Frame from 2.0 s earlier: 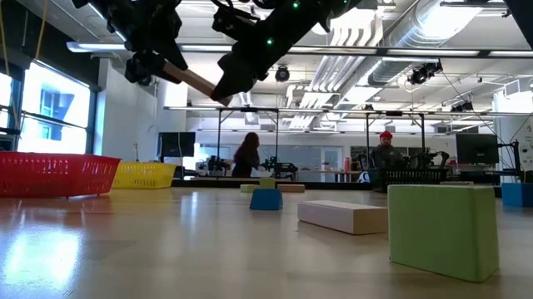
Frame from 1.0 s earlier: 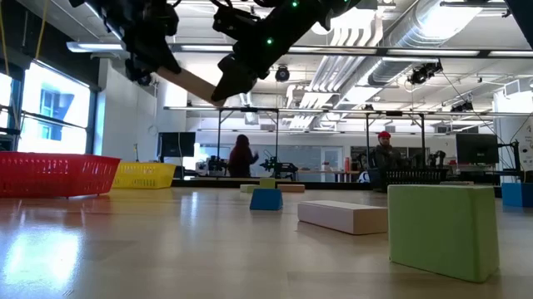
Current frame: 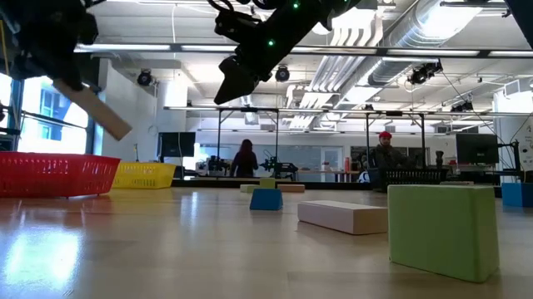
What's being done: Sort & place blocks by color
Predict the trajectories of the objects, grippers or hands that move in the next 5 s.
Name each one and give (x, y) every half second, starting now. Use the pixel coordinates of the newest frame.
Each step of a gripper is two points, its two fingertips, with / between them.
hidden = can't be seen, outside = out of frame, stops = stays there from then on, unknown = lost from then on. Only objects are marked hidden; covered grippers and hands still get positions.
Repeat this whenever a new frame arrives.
long wooden plank: (92, 108) (75, 127) hidden hidden hidden hidden hidden hidden hidden hidden hidden
robot's left gripper: (76, 95)/(77, 93) (58, 113)/(59, 111) (62, 113)/(65, 107) (66, 102)/(68, 95) (121, 64)/(122, 58) (130, 57)/(130, 51) (131, 58)/(132, 53) stops
robot's right gripper: (216, 102)/(225, 94) (216, 102)/(225, 94) (216, 102)/(225, 94) (222, 105)/(231, 97) (235, 115)/(248, 114) (246, 97)/(260, 102) (253, 118)/(267, 124) (254, 149)/(270, 155) (253, 171)/(270, 176) (256, 175)/(273, 179) (260, 179)/(273, 182)

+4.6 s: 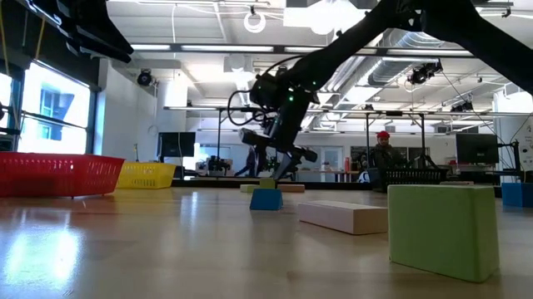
green arch block: (267, 184) (270, 184) (272, 184) (275, 184) (290, 185) (264, 155) (228, 117) (204, 89) (200, 77) (196, 65) (194, 59)
short wooden block: (291, 189) (294, 189) (297, 189) (303, 189) (313, 189) stops
robot's left gripper: (131, 61)/(133, 54) (131, 61)/(133, 54) (131, 62)/(133, 55) (131, 62)/(133, 55) (131, 62)/(132, 55) (131, 62)/(133, 55) (136, 63)/(139, 55) (150, 59)/(158, 44) (166, 61)/(175, 47) (177, 62)/(187, 48) (183, 60)/(192, 45)
robot's right gripper: (256, 176)/(274, 180) (261, 180)/(273, 182) (264, 182)/(272, 184) (271, 183)/(273, 183) (284, 191)/(291, 191) (278, 186)/(280, 186) (221, 129)/(223, 130) (191, 86)/(192, 87) (195, 76)/(196, 75) (190, 67)/(191, 66) (184, 61)/(185, 60)

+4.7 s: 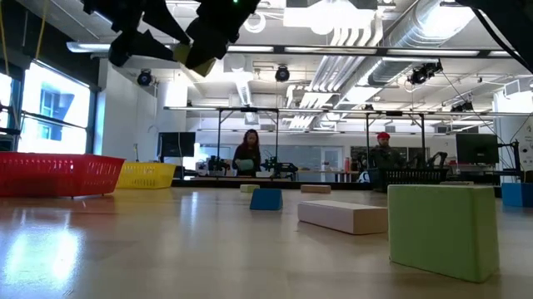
green arch block: (194, 60) (194, 58) (194, 56) (193, 59) (191, 64) (166, 91) (150, 117) (148, 143) (144, 161) hidden hidden
robot's left gripper: (181, 59)/(190, 45) (184, 61)/(192, 45) (184, 63)/(192, 48) (187, 57)/(191, 49) (181, 66)/(185, 59) (155, 88)/(161, 87) (141, 113)/(148, 115) (140, 141)/(147, 142) (140, 146)/(150, 147) (149, 140)/(160, 139) (163, 115)/(170, 109)
robot's right gripper: (187, 65)/(188, 63) (189, 61)/(190, 59) (188, 60)/(189, 58) (189, 61)/(190, 59) (188, 65)/(192, 58) (202, 76)/(207, 66) (222, 92)/(228, 83) (250, 98)/(256, 95) (260, 107)/(266, 108) (274, 100)/(276, 107) (268, 93)/(268, 104)

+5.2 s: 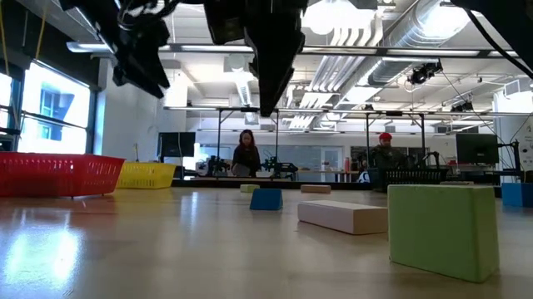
blue wedge block: (266, 199) (266, 199) (266, 199) (266, 199) (266, 199) (267, 199) (271, 192) (285, 154) (309, 136) (345, 132) (378, 140)
robot's left gripper: (162, 96)/(167, 87) (151, 69)/(152, 55) stops
robot's right gripper: (268, 106)/(267, 116) (295, 148)/(269, 149) (284, 169)/(254, 164) (283, 182)/(252, 176) (287, 197)/(255, 191) (288, 206)/(262, 201) (286, 202)/(273, 198) (290, 154)/(286, 150) (303, 135)/(302, 130) (355, 137)/(355, 132) (376, 143)/(381, 139)

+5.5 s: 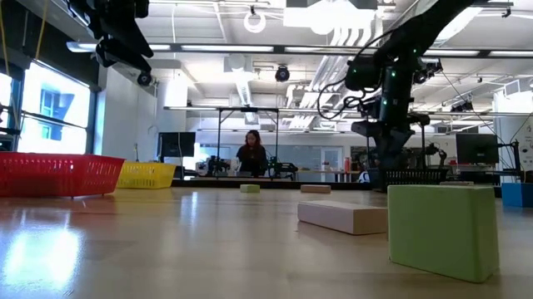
short wooden block: (316, 189) (316, 189) (316, 189) (316, 189) (316, 189) (316, 189) (316, 189) (316, 189) (296, 169) (261, 135) (247, 107)
robot's left gripper: (150, 70)/(151, 58) (150, 70)/(151, 57) (146, 62)/(144, 47) (147, 62)/(144, 48) (147, 62)/(145, 47) (148, 61)/(146, 47) (148, 61)/(146, 47) (149, 64)/(147, 50) (154, 78)/(161, 64) (186, 69)/(193, 52) (198, 65)/(205, 48)
robot's right gripper: (382, 160)/(389, 159) (382, 162)/(395, 159) (360, 156)/(373, 154) (312, 135)/(322, 138) (311, 159)/(321, 161) (314, 174)/(322, 174) (318, 190)/(326, 188) (322, 195)/(326, 193) (302, 169)/(305, 168) (270, 142)/(273, 140) (240, 91)/(245, 88)

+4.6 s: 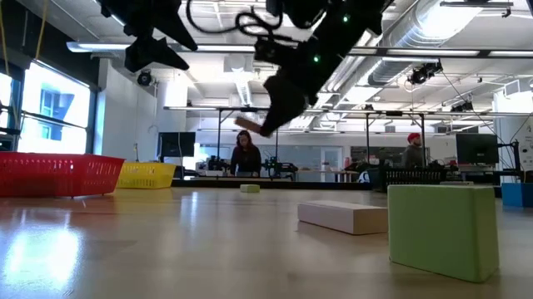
short wooden block: (253, 127) (246, 102) (238, 77) (229, 79) (220, 87) (199, 97) (129, 113) (85, 122) (73, 145) (72, 161) (48, 162)
robot's left gripper: (189, 68)/(196, 52) (202, 65)/(210, 48) (229, 73)/(237, 55) (234, 81)/(241, 68) (237, 75)/(239, 71) (204, 101)/(205, 99) (130, 112)/(130, 111) (77, 119)/(77, 119) (73, 135)/(72, 136) (73, 140)/(70, 144) (74, 139)/(71, 143)
robot's right gripper: (262, 133)/(265, 131) (238, 86)/(243, 83) (242, 84)/(247, 79) (244, 84)/(249, 79) (243, 82)/(248, 77) (236, 81)/(247, 72) (238, 85)/(249, 78) (245, 95)/(256, 89) (250, 107)/(260, 102) (265, 127)/(273, 138) (320, 115)/(319, 139)

